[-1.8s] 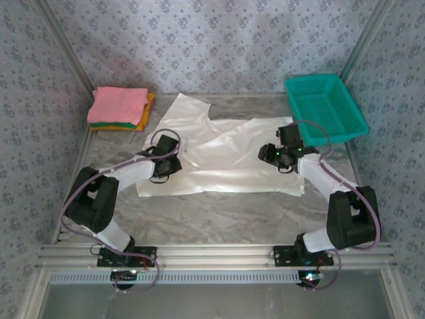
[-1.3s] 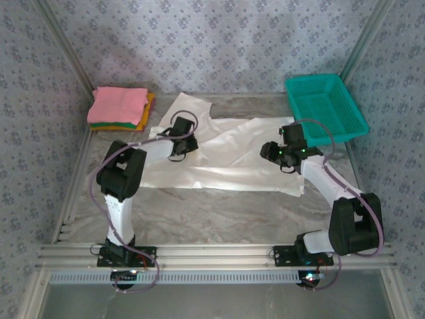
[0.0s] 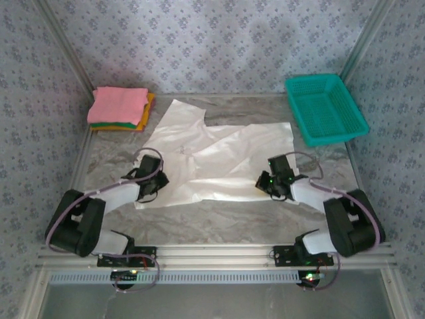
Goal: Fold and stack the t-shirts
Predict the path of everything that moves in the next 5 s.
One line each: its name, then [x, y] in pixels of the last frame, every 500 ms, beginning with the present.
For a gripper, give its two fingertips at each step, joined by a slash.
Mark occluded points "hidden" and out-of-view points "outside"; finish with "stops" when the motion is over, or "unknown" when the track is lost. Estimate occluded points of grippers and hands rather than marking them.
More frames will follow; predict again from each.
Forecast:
white t-shirt: [214, 159] [215, 164] [216, 169] [218, 174] [218, 174] [218, 174] [218, 174] [215, 171] [213, 168] stops
robot's left gripper: [160, 182]/[163, 180] [149, 153]/[159, 149] [170, 89]/[181, 88] [173, 107]/[184, 105] [175, 111]/[185, 108] [171, 112]/[182, 108] [178, 111]/[178, 111] [173, 108]/[173, 108] [160, 103]/[160, 103] stops
robot's right gripper: [259, 185]/[260, 185] [267, 162]/[271, 164] [261, 124]/[268, 127] [256, 135]/[263, 138] [259, 134]/[266, 136] [259, 134]/[265, 137] [263, 133]/[270, 136] [274, 127]/[283, 130] [279, 126]/[288, 130] [273, 117]/[284, 120] [273, 115]/[284, 119]

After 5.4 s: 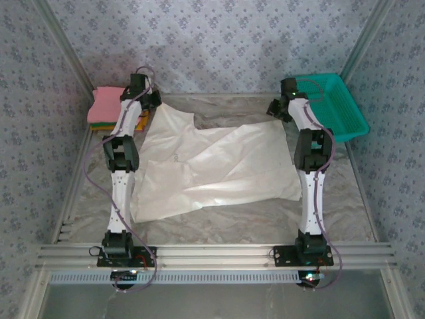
white t-shirt: [211, 165] [211, 164] [211, 164] [207, 160] [204, 155] stops
robot's left gripper: [158, 102]/[158, 102] [159, 100]/[159, 100] [158, 100]/[158, 100] [152, 87]/[152, 87] [148, 84]/[148, 84] [149, 85]/[149, 85] [149, 85]/[149, 85] [149, 84]/[149, 84] [155, 78]/[155, 78] [150, 91]/[150, 91] [137, 106]/[137, 106]
robot's right gripper: [271, 113]/[280, 118] [265, 117]/[276, 118] [273, 117]/[285, 118] [270, 120]/[281, 122] [266, 116]/[278, 120] [267, 115]/[279, 120] [267, 113]/[273, 116] [271, 115]/[272, 115] [277, 101]/[278, 101] [281, 104]/[281, 104] [281, 110]/[281, 110]

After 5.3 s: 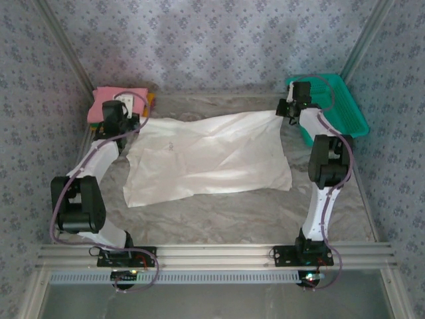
white t-shirt: [207, 157] [207, 158] [207, 163] [207, 166] stops
robot's left gripper: [130, 115]/[130, 115] [121, 124]/[121, 124] [122, 141]/[122, 141] [120, 148]/[120, 148] [115, 158]/[123, 155] [132, 146]/[144, 143] [139, 126]/[156, 124] [143, 132]/[152, 132] [147, 138]/[148, 138] [141, 132]/[148, 132] [140, 137]/[145, 136]
robot's right gripper: [283, 108]/[283, 108] [286, 115]/[286, 115] [289, 122]/[289, 122] [290, 129]/[290, 129] [293, 140]/[299, 143] [263, 128]/[264, 128] [253, 141]/[253, 141] [253, 141]/[254, 141] [256, 141]/[256, 141] stops

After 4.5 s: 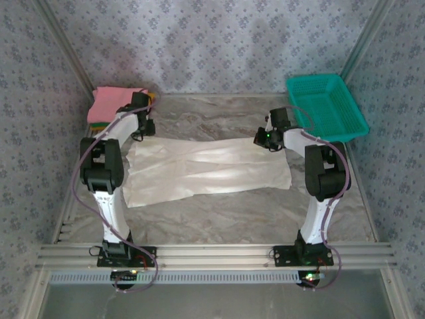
robot's left gripper: [141, 133]/[148, 132] [140, 137]/[144, 137] [140, 133]/[140, 133] [137, 143]/[137, 143] [130, 124]/[139, 123] [135, 140]/[144, 138] [146, 163]/[152, 160] [172, 126]/[177, 124] [167, 116]/[174, 114] [160, 153]/[166, 150] [181, 131]/[187, 129]
robot's right gripper: [256, 141]/[257, 141] [258, 141]/[258, 141] [258, 141]/[258, 141] [258, 142]/[259, 142] [260, 140]/[260, 140] [250, 139]/[250, 139] [253, 153]/[253, 153] [244, 190]/[245, 190] [237, 153]/[237, 153] [212, 153]/[212, 154] [226, 161]/[226, 161]

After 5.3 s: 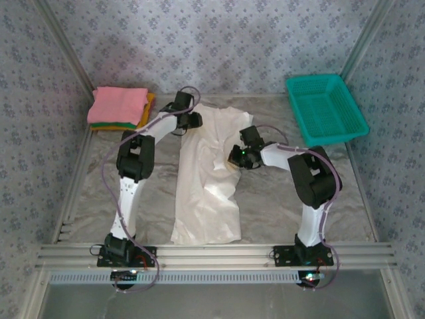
white t-shirt: [211, 173] [210, 173] [209, 173] [209, 173] [209, 172] [209, 172] [209, 170] [210, 161] [209, 154] stops
robot's left gripper: [192, 124]/[198, 123] [183, 142]/[192, 141] [186, 183]/[195, 183] [185, 183]/[194, 183] [185, 182]/[195, 182] [186, 157]/[197, 157] [178, 137]/[187, 135] [188, 120]/[196, 118] [165, 110]/[177, 106] [163, 190]/[177, 185] [172, 196]/[185, 192]
robot's right gripper: [230, 160]/[231, 160] [237, 127]/[241, 130] [229, 132]/[234, 136] [226, 129]/[226, 129] [193, 124]/[199, 126] [241, 121]/[245, 124] [239, 126]/[239, 126] [239, 108]/[240, 108] [243, 98]/[249, 102] [237, 198]/[245, 200] [231, 200]/[240, 203]

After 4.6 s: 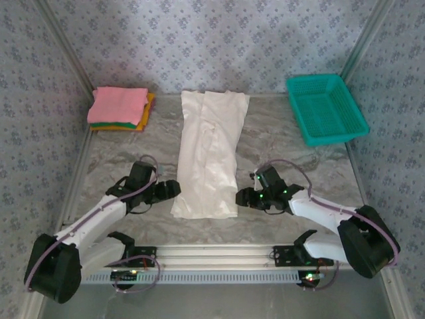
white t-shirt: [209, 154] [209, 154] [209, 154] [209, 154] [209, 154] [210, 154] [210, 154] [212, 159] [213, 163] [214, 150] [214, 142]
robot's left gripper: [165, 194]/[178, 189] [173, 196]/[187, 191] [176, 198]/[189, 193] [168, 208]/[179, 203] [171, 209]/[181, 205] [173, 208]/[180, 205] [185, 204]/[191, 202] [184, 206]/[184, 206] [189, 220]/[189, 220] [185, 190]/[185, 190] [185, 157]/[185, 157]
robot's right gripper: [237, 200]/[246, 202] [231, 200]/[240, 203] [232, 198]/[241, 203] [231, 204]/[239, 208] [229, 209]/[236, 212] [229, 208]/[235, 210] [230, 208]/[235, 210] [233, 208]/[233, 208] [243, 222]/[243, 222] [242, 190]/[243, 191] [240, 158]/[240, 159]

